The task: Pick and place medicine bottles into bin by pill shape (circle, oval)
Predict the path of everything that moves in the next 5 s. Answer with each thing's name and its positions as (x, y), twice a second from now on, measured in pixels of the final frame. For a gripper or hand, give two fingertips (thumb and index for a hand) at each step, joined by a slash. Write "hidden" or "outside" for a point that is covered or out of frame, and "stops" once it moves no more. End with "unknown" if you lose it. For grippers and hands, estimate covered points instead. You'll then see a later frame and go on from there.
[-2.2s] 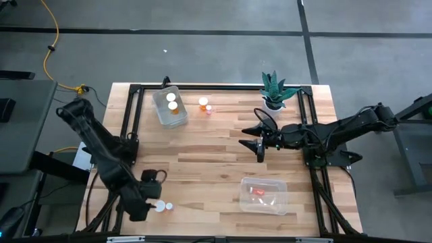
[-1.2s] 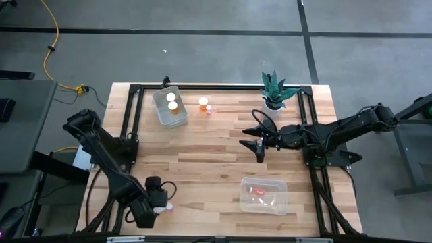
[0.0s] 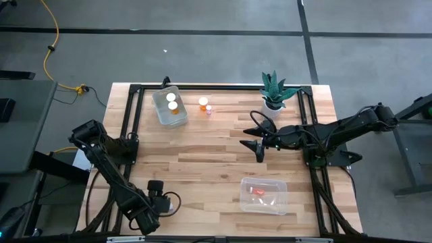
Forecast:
orange pill bottle with white cap: hidden (155, 178) hidden hidden hidden hidden (167, 105) stops
robot's left gripper: (162, 201)/(160, 212) (155, 188)/(154, 198) (161, 120)/(166, 128) (158, 97)/(163, 103) (164, 101)/(168, 107) (164, 101)/(169, 108) (166, 95)/(172, 104) (180, 85)/(187, 92) (182, 119)/(184, 131) (181, 123)/(184, 136) (176, 184)/(171, 199)

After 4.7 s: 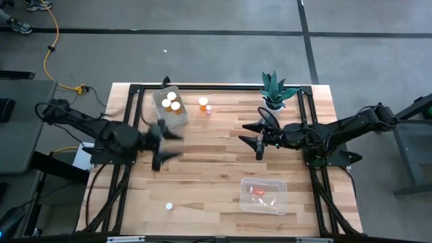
small pink bottle with white cap: (169, 207) (169, 207) hidden hidden hidden hidden hidden (214, 146) (216, 147) (217, 147) (228, 146)
robot's left gripper: (184, 139)/(184, 154) (173, 202)/(167, 217) (173, 201)/(167, 215) (173, 203)/(169, 212) (173, 202)/(170, 208) (173, 202)/(171, 207) (196, 161)/(195, 168) (216, 143)/(217, 149) (218, 146)/(218, 151) stops
robot's right gripper: (239, 136)/(242, 127) (239, 137)/(242, 128) (239, 137)/(242, 128) (239, 137)/(242, 128) (239, 137)/(242, 128) (239, 137)/(243, 128) (234, 153)/(235, 142) (219, 158)/(220, 146) (215, 153)/(218, 143) (216, 152)/(218, 146) (219, 151)/(220, 147)

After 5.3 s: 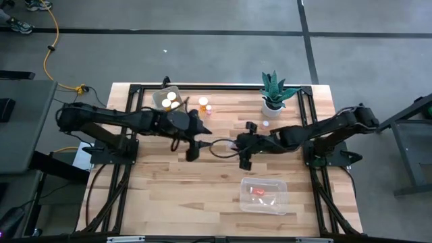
small pink bottle with white cap: (235, 145) hidden (256, 207) stops
small pink bottle with white cap: (265, 126) (265, 126) (265, 126) (265, 126) hidden hidden hidden hidden hidden (254, 171) (256, 192)
robot's left gripper: (212, 135)/(213, 145) (202, 132)/(203, 141) (202, 131)/(202, 140) (200, 128)/(201, 137) (197, 120)/(197, 128) (195, 119)/(195, 126) (195, 119)/(195, 126) (195, 119)/(195, 126) (194, 119)/(195, 126) (196, 122)/(196, 129) (196, 122)/(196, 129)
robot's right gripper: (231, 149)/(232, 144) (254, 197)/(254, 193) (257, 205)/(258, 197) (255, 157)/(258, 148) (260, 129)/(267, 124) (263, 122)/(271, 120) (260, 126)/(270, 123) (261, 125)/(268, 123) (259, 126)/(262, 125) (251, 181)/(251, 178) (261, 199)/(262, 194)

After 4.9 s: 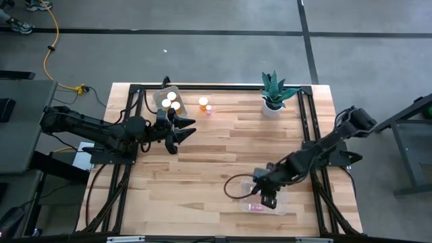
robot's left gripper: (196, 122)/(196, 129) (196, 122)/(196, 130) (199, 117)/(201, 125) (199, 113)/(201, 121) (204, 113)/(207, 120) (212, 104)/(212, 112) (211, 104)/(209, 111) (211, 104)/(209, 111) (210, 105)/(209, 110) (211, 107)/(210, 111) (212, 104)/(212, 108)
robot's right gripper: (262, 195)/(262, 190) (263, 204)/(264, 195) (252, 163)/(256, 153) (239, 141)/(244, 130) (236, 139)/(239, 131) (234, 136)/(238, 127) stops

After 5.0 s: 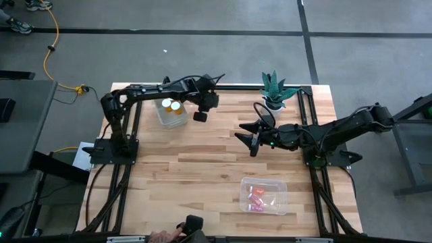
small pink bottle with white cap: hidden hidden hidden hidden hidden (199, 109) (198, 108) (198, 108) (205, 118) (216, 134) (223, 143)
human hand: (185, 235)/(182, 227) (170, 234)/(166, 225) outside outside outside (167, 232)/(165, 222) outside outside outside outside outside
robot's left gripper: (212, 104)/(212, 108) (205, 95)/(206, 100) (194, 99)/(195, 106) (193, 106)/(192, 114) (194, 107)/(192, 115) (194, 109)/(193, 112) (194, 108)/(194, 110) (197, 107)/(197, 109) (206, 119)/(206, 121) (211, 129)/(210, 132) (201, 138)/(201, 139)
robot's right gripper: (235, 134)/(239, 126) (235, 134)/(239, 126) (235, 134)/(239, 127) (235, 134)/(239, 127) (235, 134)/(239, 127) (235, 134)/(239, 127) (235, 135)/(240, 127) (235, 135)/(240, 127) (228, 133)/(233, 124) (220, 142)/(224, 131) (227, 148)/(228, 138)

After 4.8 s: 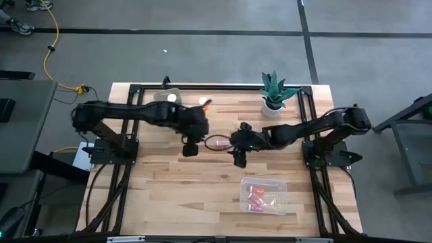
small pink bottle with white cap: (223, 143) (222, 144) (222, 144) (225, 145) (242, 162) (260, 187) hidden hidden (272, 200) stops
robot's left gripper: (204, 138)/(204, 141) (192, 131)/(192, 131) (190, 129)/(190, 129) (190, 129)/(190, 129) (184, 124)/(184, 124) (181, 119)/(181, 119) (181, 120)/(181, 120) (184, 121)/(184, 121) (186, 119)/(186, 122) (194, 93)/(200, 101) (203, 88)/(212, 96)
robot's right gripper: (227, 151)/(229, 140) (226, 151)/(227, 141) (225, 150)/(226, 143) (227, 147)/(227, 144) (244, 164)/(245, 161) (271, 199)/(272, 196) (273, 204)/(274, 195) (244, 168)/(247, 156) (219, 140)/(222, 128) (226, 131)/(229, 120) (226, 130)/(231, 120)

